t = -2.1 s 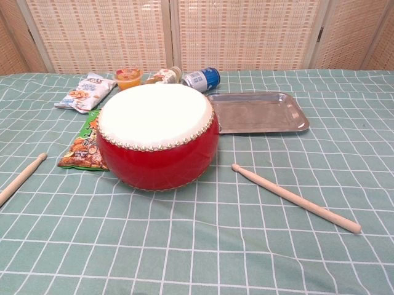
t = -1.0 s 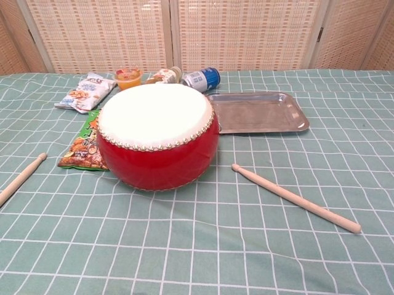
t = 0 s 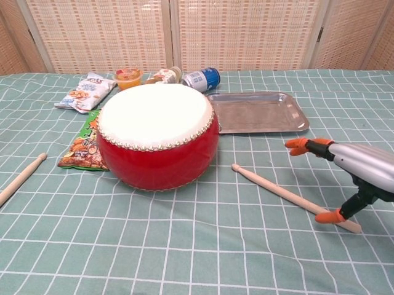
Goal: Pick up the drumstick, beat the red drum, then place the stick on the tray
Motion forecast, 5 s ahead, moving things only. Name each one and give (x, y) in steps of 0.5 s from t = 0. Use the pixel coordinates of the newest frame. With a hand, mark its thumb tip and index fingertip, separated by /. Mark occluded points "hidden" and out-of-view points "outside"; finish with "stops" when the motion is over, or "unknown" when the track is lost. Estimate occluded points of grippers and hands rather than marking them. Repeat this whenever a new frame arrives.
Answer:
wooden drumstick: (297, 198) (297, 189) (302, 178) (302, 177) (302, 177) (302, 178) (305, 154) (323, 116) (330, 114) (340, 121) (363, 133)
right robot hand: (315, 218)/(285, 144) (331, 202)/(308, 135) (311, 181)/(294, 138) (270, 179)/(265, 157) (272, 179)/(269, 166) (272, 182)/(272, 173) (282, 152)/(283, 141) (315, 97)/(316, 94) (330, 90)/(331, 88) (337, 94)/(331, 90) (335, 116)/(327, 111)

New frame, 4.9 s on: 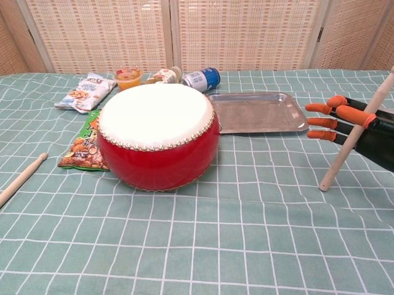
wooden drumstick: (360, 128) (370, 145) (370, 147) (367, 140) (366, 132) (368, 114) (348, 67) (264, 59) (217, 63) (207, 65) (208, 73)
right robot hand: (337, 110)/(329, 104) (330, 130)/(326, 126) (323, 136)/(328, 134) (311, 143)/(325, 143) (307, 141)/(330, 146) (308, 125)/(334, 133) (296, 90)/(329, 91) (246, 71)/(265, 65) (217, 74)/(229, 65) (217, 78)/(229, 71) (219, 84)/(231, 77)

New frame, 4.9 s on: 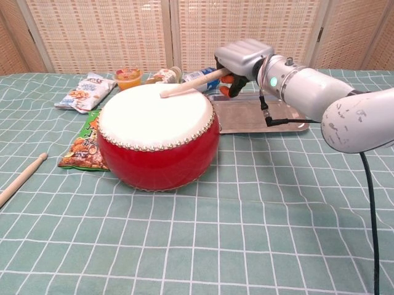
wooden drumstick: (209, 77) (203, 56) (206, 56) (214, 78) (211, 52) (211, 42) (215, 62) (230, 59) (262, 80) (255, 104) (260, 120)
right robot hand: (220, 88)/(231, 81) (213, 70)/(227, 62) (216, 69)/(230, 61) (225, 90)/(237, 82) (218, 70)/(234, 63) (217, 60)/(234, 55) (221, 76)/(237, 70) (235, 74)/(252, 69) (267, 96)/(281, 90) (263, 117)/(265, 110) (262, 102)/(259, 85)

